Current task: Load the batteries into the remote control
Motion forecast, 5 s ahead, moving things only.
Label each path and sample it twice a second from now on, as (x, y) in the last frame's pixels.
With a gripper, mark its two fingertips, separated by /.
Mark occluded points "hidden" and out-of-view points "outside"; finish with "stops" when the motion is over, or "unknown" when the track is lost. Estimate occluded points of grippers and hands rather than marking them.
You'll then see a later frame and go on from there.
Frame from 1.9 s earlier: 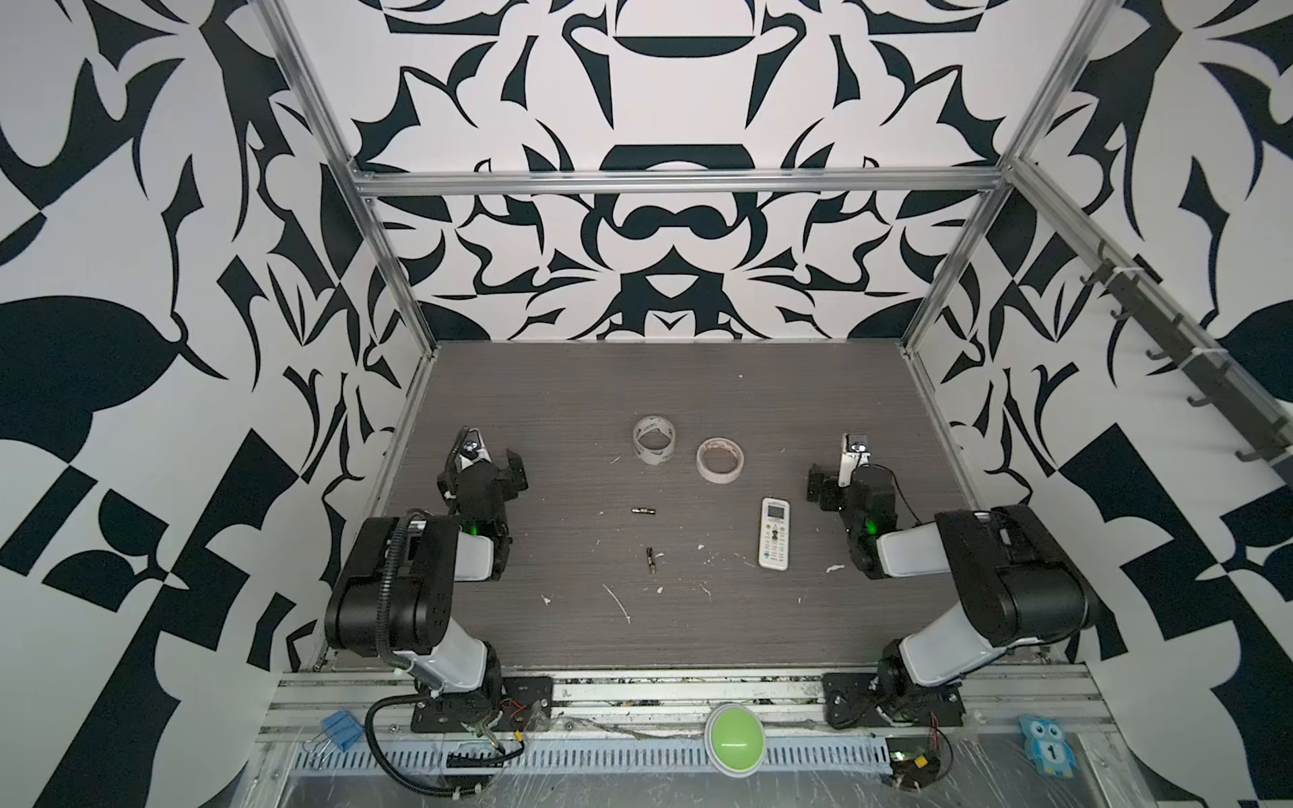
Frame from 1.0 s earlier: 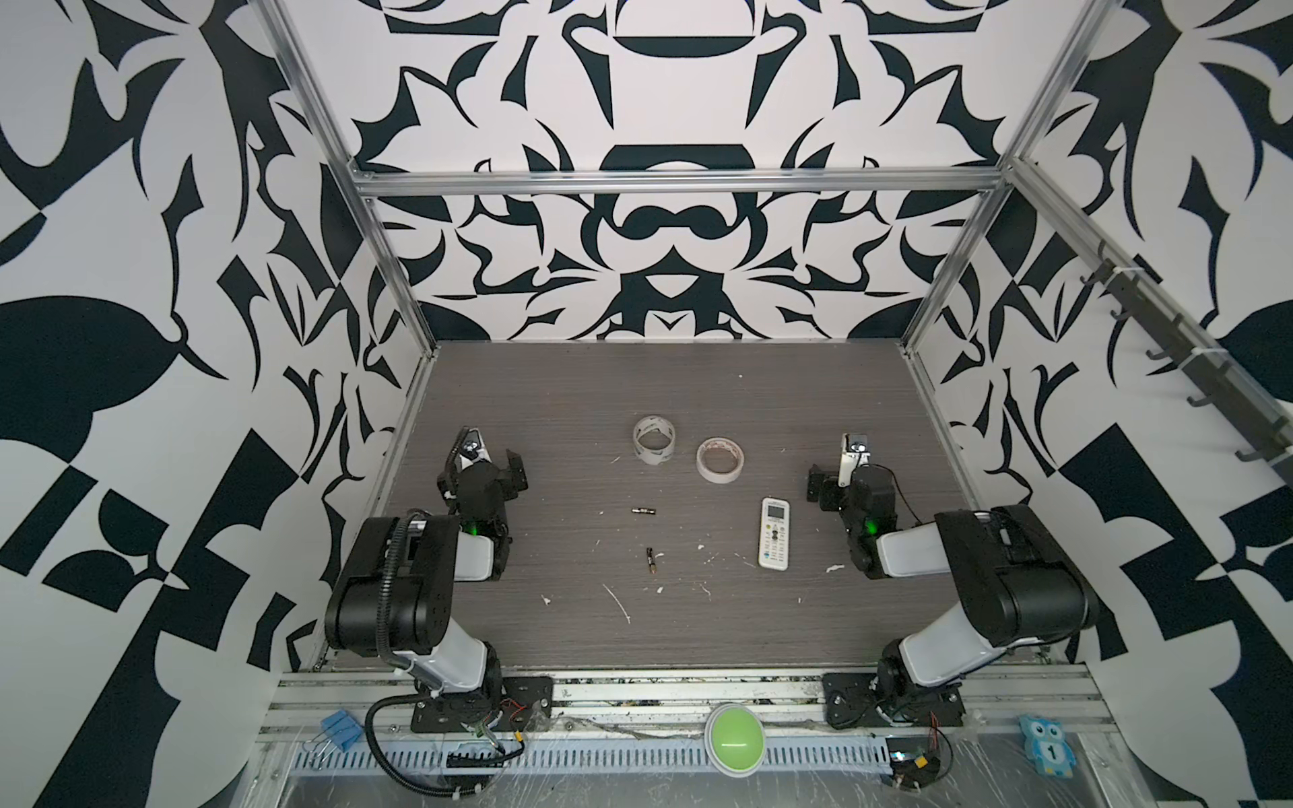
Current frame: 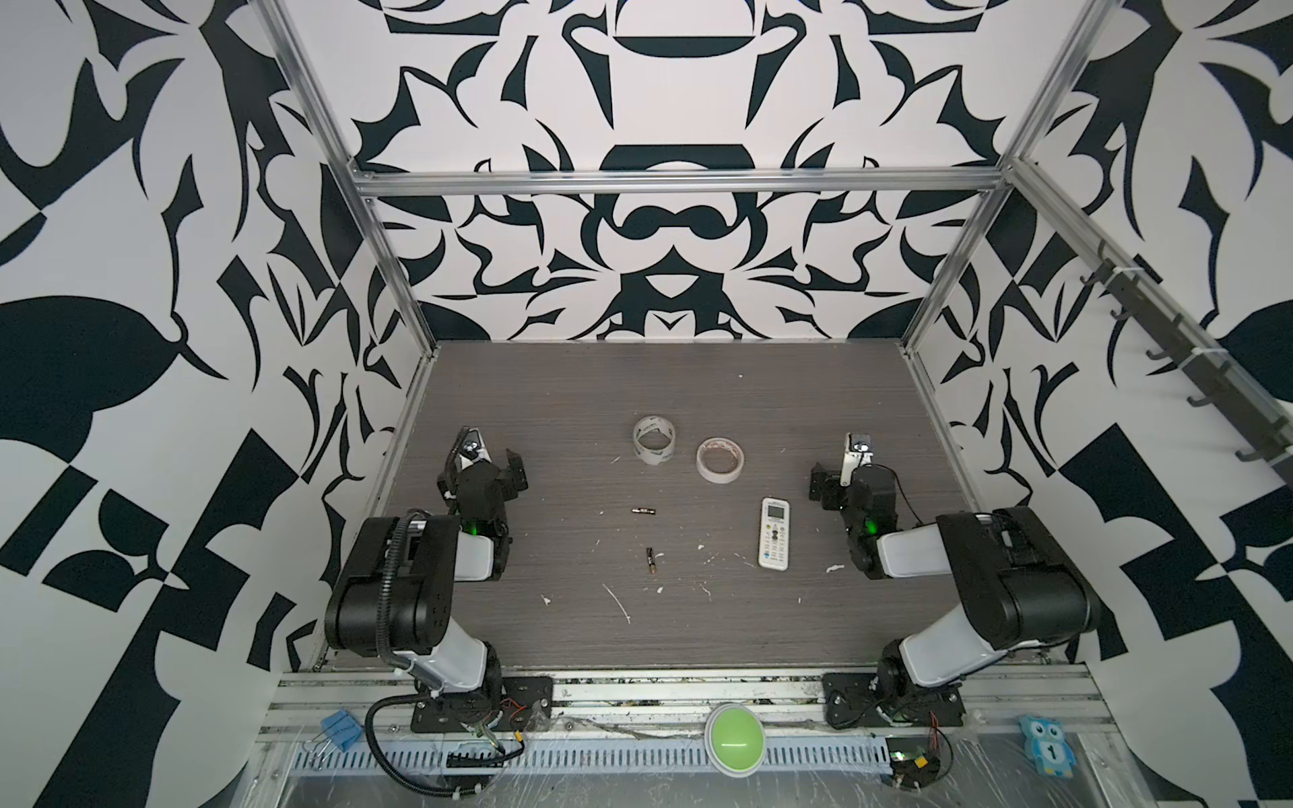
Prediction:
robot's left gripper: (454, 465)/(505, 451) (445, 457)/(498, 442) (456, 459)/(509, 438) (507, 480)/(554, 460) (576, 481)/(624, 475) (620, 491)/(664, 497) (641, 502)/(681, 518) (645, 504)/(684, 523) (645, 501)/(685, 520) (644, 497)/(685, 516) (637, 490)/(679, 511)
robot's right gripper: (820, 466)/(870, 469) (823, 448)/(878, 452) (835, 454)/(891, 468) (802, 488)/(855, 502) (793, 505)/(845, 517) (778, 516)/(829, 523) (761, 524)/(811, 527) (749, 533)/(800, 534) (752, 530)/(804, 532) (753, 540)/(800, 541) (755, 545)/(798, 547)

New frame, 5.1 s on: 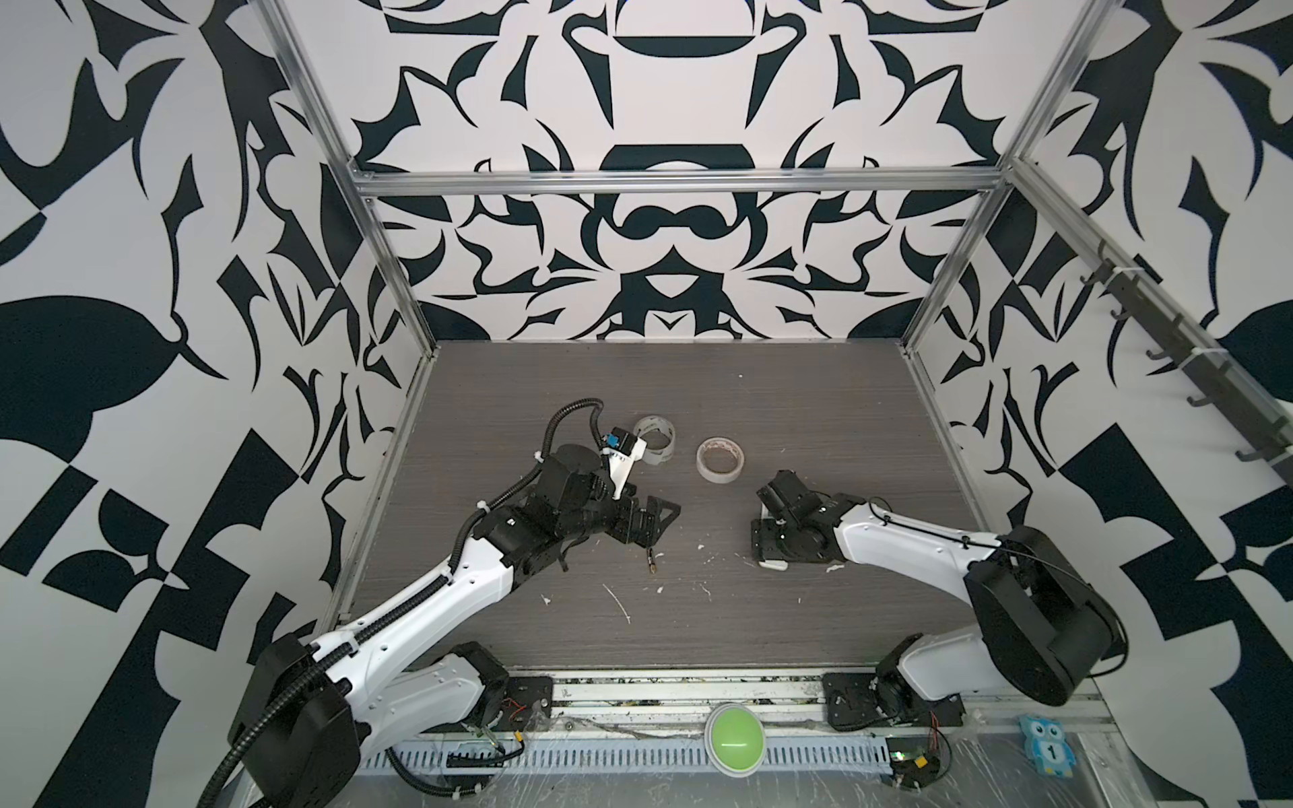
white remote control: (774, 533) (777, 533) (778, 533) (776, 532) (770, 525) (749, 506) (718, 502) (702, 498) (691, 501) (686, 508) (683, 513)
robot's left gripper: (637, 490)/(679, 511) (636, 490)/(678, 511) (636, 488)/(678, 507) (636, 486)/(678, 505) (636, 483)/(679, 501) (638, 476)/(677, 497) (644, 474)/(678, 501) (657, 473)/(684, 506) (663, 467)/(688, 502) stops
robot's right gripper: (756, 546)/(797, 547) (761, 543)/(795, 545) (764, 541)/(790, 542) (763, 545)/(789, 547) (759, 533)/(784, 533) (730, 517)/(750, 512) (707, 515)/(718, 504) (695, 510)/(698, 497) (687, 516)/(683, 500) (684, 530)/(677, 512) (682, 534)/(673, 516)

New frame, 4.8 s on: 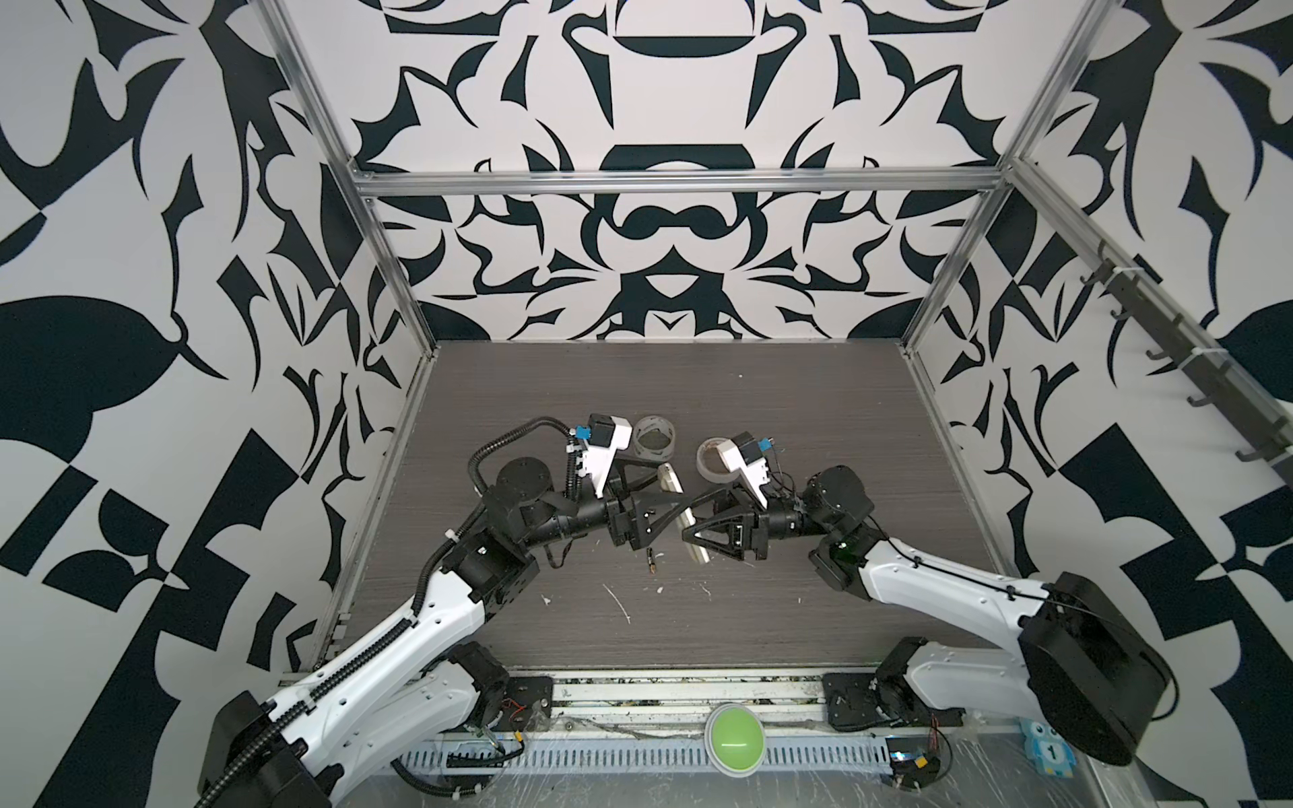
white remote control: (683, 513) (683, 513) (683, 513) (682, 511) (676, 502) (665, 488) (651, 474) (630, 468) stops
robot's left gripper: (669, 469)/(691, 500) (676, 474)/(689, 498) (679, 478)/(689, 497) (683, 482)/(692, 501) (680, 478)/(692, 494) (665, 467)/(683, 477) (634, 446)/(657, 447) (608, 447)/(631, 439) (595, 455)/(616, 443) stops
robot's right gripper: (683, 534)/(675, 516) (682, 534)/(673, 517) (681, 535)/(672, 516) (683, 540)/(677, 518) (683, 537)/(687, 494) (688, 530)/(705, 487) (691, 526)/(713, 486) (676, 529)/(695, 490) (653, 524)/(670, 490) (635, 518)/(652, 487) (630, 513)/(646, 487)

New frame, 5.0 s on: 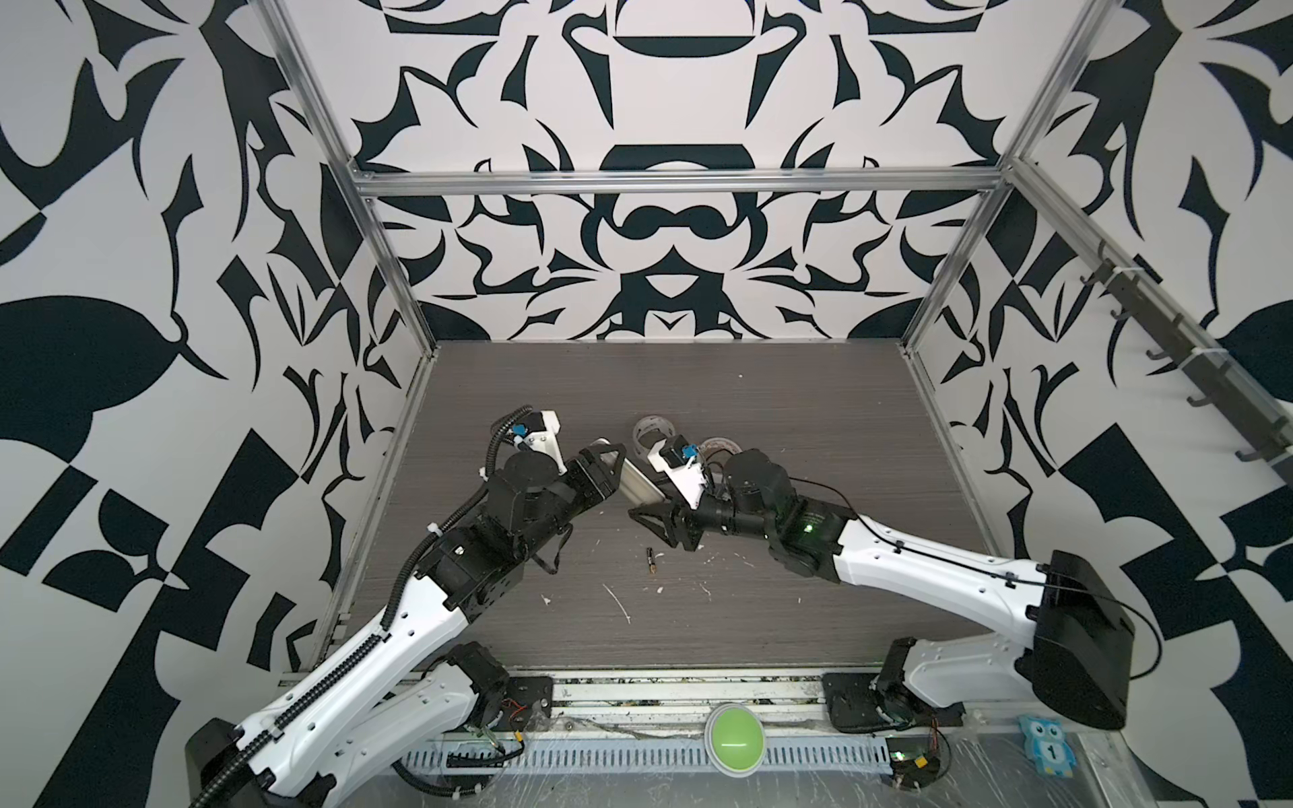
white remote control: (630, 475) (632, 475) (632, 475) (632, 473) (638, 473) (644, 467) (654, 458) (665, 455) (660, 471) stops
robot's left gripper: (603, 460)/(623, 448) (606, 461)/(625, 449) (608, 461)/(627, 450) (609, 462)/(628, 450) (607, 462)/(632, 449) (603, 456)/(642, 444) (636, 447)/(668, 454) (650, 446)/(674, 463) (660, 451)/(675, 471) stops
robot's right gripper: (630, 513)/(646, 487) (630, 506)/(640, 489) (631, 503)/(640, 489) (632, 502)/(639, 491) (636, 502)/(643, 492) (645, 499)/(652, 489) (659, 488)/(666, 477) (675, 487)/(679, 477) (672, 508)/(674, 497) stops

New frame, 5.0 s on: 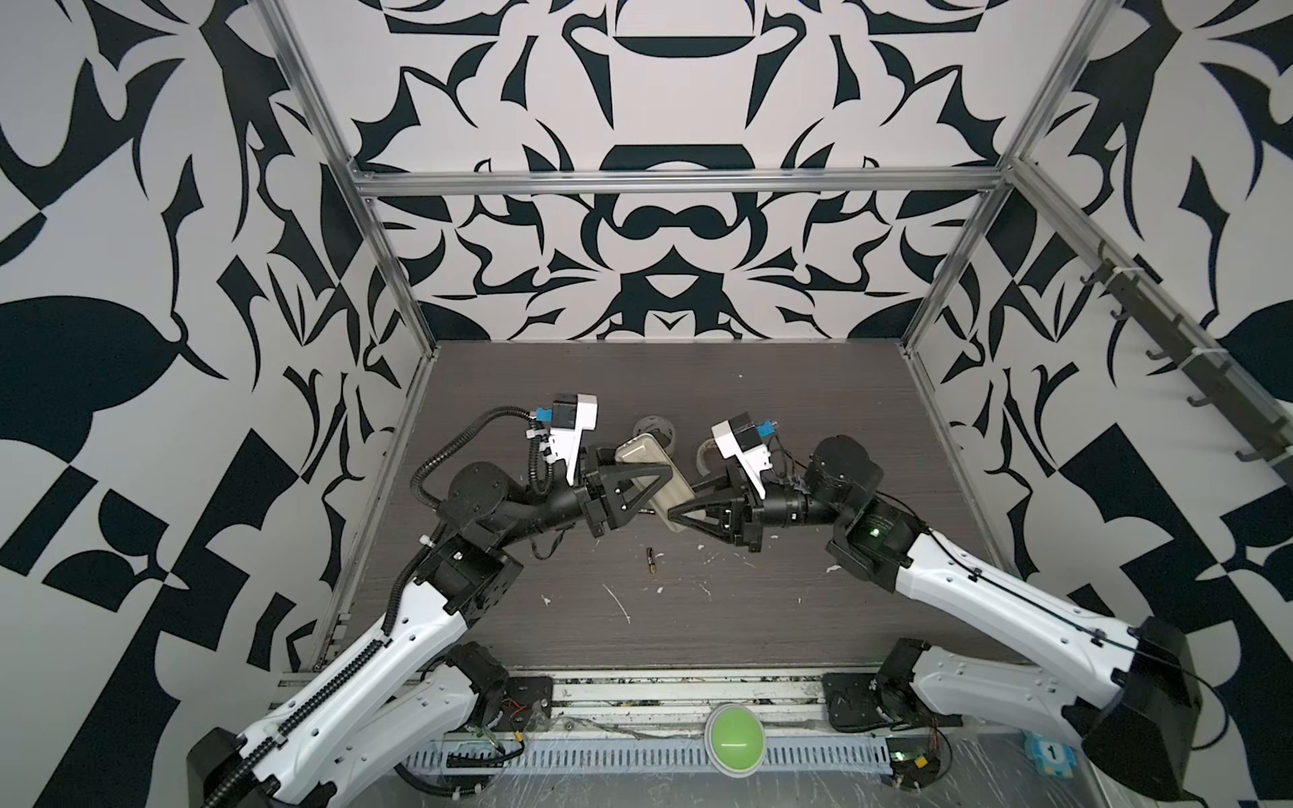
white remote control: (657, 479) (655, 484) (655, 485) (655, 488) (655, 489) (659, 490) (659, 493) (654, 501) (655, 513) (657, 524) (659, 529)
robot's left gripper: (666, 455)/(672, 472) (668, 459)/(672, 470) (667, 461)/(671, 472) (663, 462)/(668, 476) (665, 463)/(669, 472) (668, 462)/(671, 471) (663, 462)/(668, 469) (651, 472)/(657, 476) (659, 486)/(667, 488) (662, 497)/(667, 498) (666, 505)/(670, 504)
robot's right gripper: (669, 511)/(668, 500) (668, 514)/(666, 503) (668, 516)/(665, 505) (668, 518)/(665, 507) (669, 521)/(666, 510) (675, 532)/(668, 492) (684, 530)/(683, 482) (698, 528)/(712, 477) (702, 549)/(716, 492) (711, 566)/(718, 504) (701, 571)/(704, 497)

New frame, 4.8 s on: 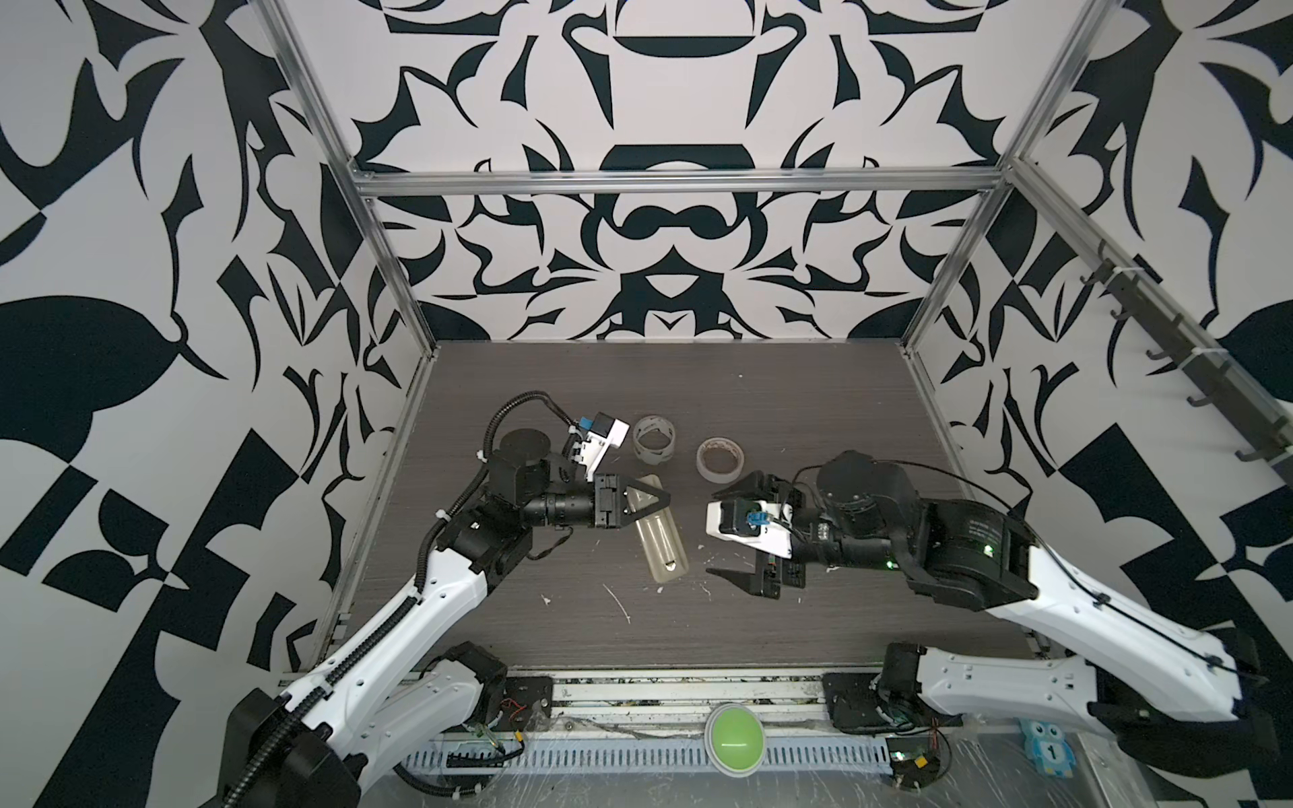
robot's right gripper: (708, 569)/(713, 499) (691, 575)/(693, 498) (676, 588)/(675, 511) (665, 588)/(662, 515) (662, 585)/(659, 516) (663, 581)/(660, 515) (662, 580)/(659, 514) (663, 574)/(661, 510) (663, 569)/(662, 507) (661, 562)/(664, 501) (661, 559)/(666, 498)

